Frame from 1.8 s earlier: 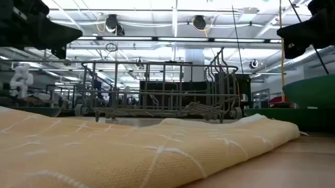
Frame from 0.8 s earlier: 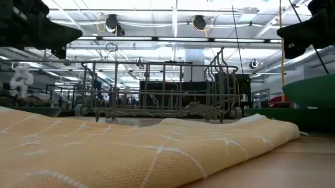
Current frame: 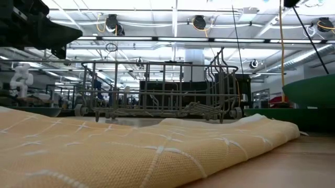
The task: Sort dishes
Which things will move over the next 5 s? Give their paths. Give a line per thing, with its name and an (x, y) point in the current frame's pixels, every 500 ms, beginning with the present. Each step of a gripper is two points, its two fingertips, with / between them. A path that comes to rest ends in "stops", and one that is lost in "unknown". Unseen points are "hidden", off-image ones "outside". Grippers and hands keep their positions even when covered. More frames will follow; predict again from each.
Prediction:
teal plate: (320, 92) (320, 92) (320, 92) (320, 92) (320, 92) (320, 92) (319, 92) (317, 93) (311, 94) (296, 32) (217, 4)
robot's left gripper: (81, 34)/(81, 34) (82, 35)/(82, 35) (80, 21)/(80, 21) outside outside outside outside outside outside outside outside
robot's right gripper: outside outside (265, 7)/(263, 9) (259, 33)/(250, 43) (301, 72)/(286, 75) (303, 85)/(286, 87) (298, 99)/(283, 102) (293, 103)/(291, 104) (285, 91)/(285, 91) (257, 31)/(257, 31) outside

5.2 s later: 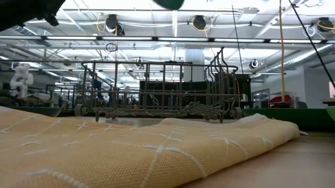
teal plate: (169, 2) (137, 10) (136, 10) (128, 18) (129, 24) (132, 36) (137, 36) (141, 37) (139, 36) stops
robot's left gripper: outside outside (79, 2)/outside outside outside outside (113, 0)/(118, 3) (114, 8)/(119, 12) (113, 17)/(114, 18) (118, 12)/(118, 12) (127, 9)/(126, 10)
robot's right gripper: outside outside outside (150, 11)/(150, 11) (151, 16)/(151, 16) (165, 26)/(165, 26) (171, 21)/(171, 21) (171, 20)/(171, 20) (169, 17)/(169, 17) (161, 11)/(165, 7) outside

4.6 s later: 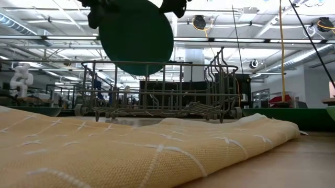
teal plate: (136, 36) (137, 37) (138, 39) (136, 40) (131, 42) (128, 45) (124, 43) (120, 41) (124, 41) (114, 42) (109, 45)
robot's left gripper: (121, 9)/(121, 10) (128, 7)/(128, 8) (128, 2)/(128, 3) (127, 2)/(127, 6) (127, 2)/(127, 6) (126, 1)/(126, 9) (125, 1)/(126, 8) outside/(123, 6) (121, 0)/(122, 7) (121, 1)/(122, 8) (121, 6)/(122, 13)
robot's right gripper: (159, 9)/(163, 2) outside (158, 26)/(158, 26) (138, 34)/(138, 34) (136, 34)/(136, 34) (134, 34)/(134, 34) (133, 33)/(133, 33) (134, 34)/(134, 34) (129, 35)/(129, 35) (127, 27)/(127, 27) (127, 29)/(127, 29)

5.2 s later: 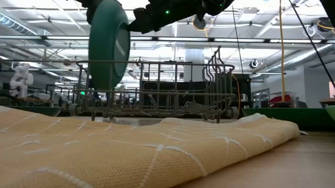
teal plate: (109, 45) (111, 45) (110, 42) (105, 32) (101, 25) (100, 25) (99, 25) (99, 27) (104, 30) (110, 33) (107, 34)
gray wire dish rack: (154, 89) (148, 89) (143, 89) (139, 88) (136, 88) stops
robot's left gripper: (122, 6)/(124, 12) (131, 12)/(132, 18) (133, 15)/(134, 19) (132, 17)/(133, 18) (136, 12)/(136, 12) (136, 15)/(136, 16) (136, 14)/(137, 16) (135, 25)/(135, 28) (136, 22)/(137, 24) (141, 32)/(142, 34) (135, 34)/(137, 35)
robot's right gripper: (127, 27)/(127, 27) (129, 29)/(129, 29) (130, 29)/(130, 29) (130, 29)/(130, 29) (130, 21)/(130, 21) (130, 18)/(130, 18) (131, 15)/(131, 15) (131, 28)/(131, 28) (133, 21)/(133, 21) (137, 26)/(137, 26) (132, 28)/(132, 28)

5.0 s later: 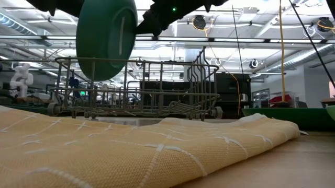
teal plate: (107, 34) (113, 41) (120, 51) (125, 63) (124, 64) (122, 65) stops
robot's left gripper: (135, 34)/(137, 35) (129, 36)/(131, 37) (126, 37)/(128, 38) (121, 31)/(123, 32) (121, 37)/(123, 38) (115, 41)/(116, 42) (105, 46)/(106, 48) (101, 41)/(102, 41) stops
robot's right gripper: (132, 28)/(132, 28) (129, 22)/(129, 22) (129, 24)/(129, 24) (128, 20)/(128, 20) (128, 28)/(128, 28) (130, 34)/(131, 34) (139, 37)/(141, 36) (171, 45)/(172, 45) (214, 46)/(216, 46) (253, 67)/(256, 67) (269, 110)/(275, 108)

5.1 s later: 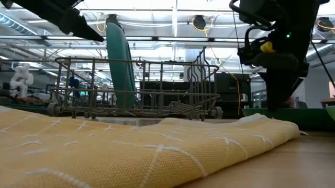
dark green plate: (294, 119) (294, 119) (266, 76) (236, 30) (195, 11) (157, 2) (151, 3) (147, 4) (142, 3) (135, 3) (132, 4)
robot's left gripper: (103, 39)/(104, 40) (103, 39)/(104, 40) (104, 40)/(104, 41) (104, 41)/(105, 41) outside outside outside outside outside outside outside
robot's right gripper: (269, 113)/(274, 112) (281, 127)/(285, 125) (263, 109)/(264, 109) (221, 17)/(221, 17) outside outside outside outside outside outside outside

